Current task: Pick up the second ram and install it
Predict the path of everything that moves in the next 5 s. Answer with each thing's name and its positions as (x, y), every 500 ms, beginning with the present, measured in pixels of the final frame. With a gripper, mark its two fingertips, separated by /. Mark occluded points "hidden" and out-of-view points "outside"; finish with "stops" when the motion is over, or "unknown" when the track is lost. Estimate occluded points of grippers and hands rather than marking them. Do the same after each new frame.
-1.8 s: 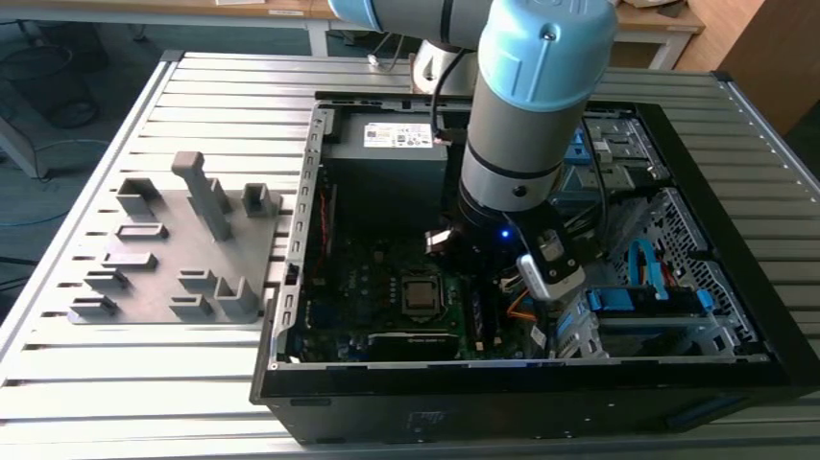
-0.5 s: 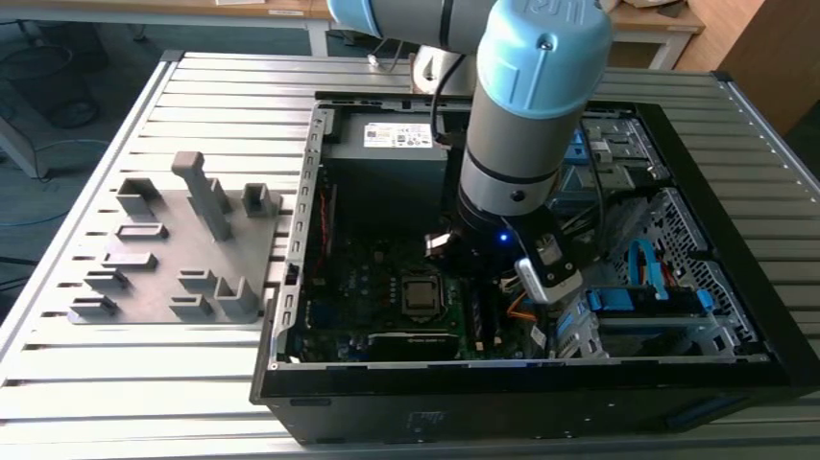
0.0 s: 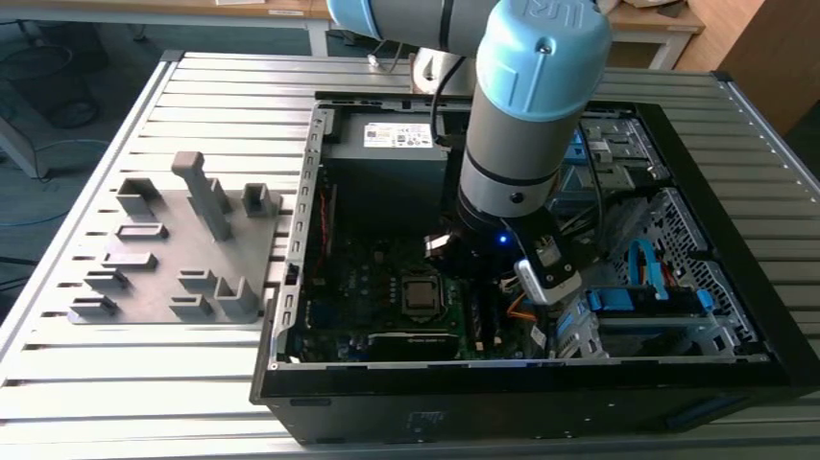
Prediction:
gripper: (475, 289)/(472, 289) (476, 289)/(471, 289) (483, 289)/(464, 289) (484, 287)/(465, 287) (487, 280)/(467, 280) (490, 271)/(470, 271) (488, 268)/(474, 268) (481, 265)/(480, 265) stops

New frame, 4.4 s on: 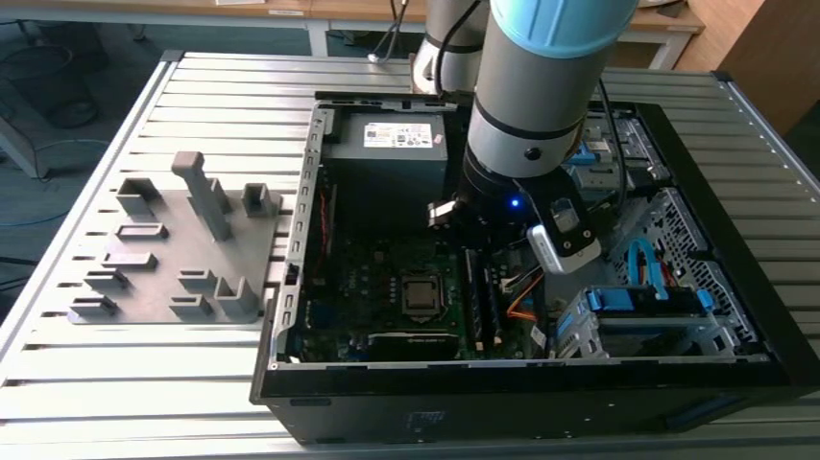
gripper: (480, 261)/(480, 261) (480, 261)/(480, 261) (480, 261)/(480, 261) (478, 260)/(477, 260) (475, 254)/(475, 254) (472, 251)/(472, 251) (471, 250)/(471, 250) (470, 252)/(470, 252) (471, 252)/(471, 252) (472, 246)/(472, 246) (474, 258)/(474, 258)

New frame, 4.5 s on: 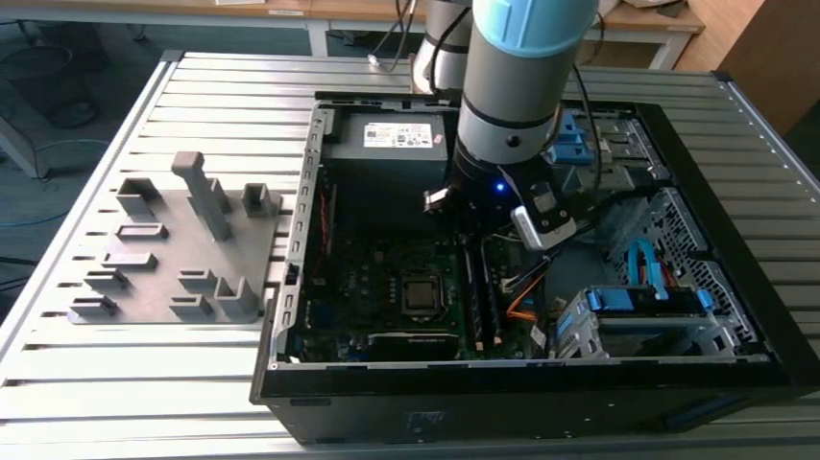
gripper: (472, 246)/(472, 246) (474, 258)/(474, 258) (476, 273)/(476, 273) (478, 288)/(478, 288) (479, 300)/(479, 300) (479, 302)/(478, 302) (478, 305)/(478, 305) (479, 303)/(478, 303) (481, 294)/(481, 294) (479, 278)/(478, 278) (478, 269)/(478, 269)

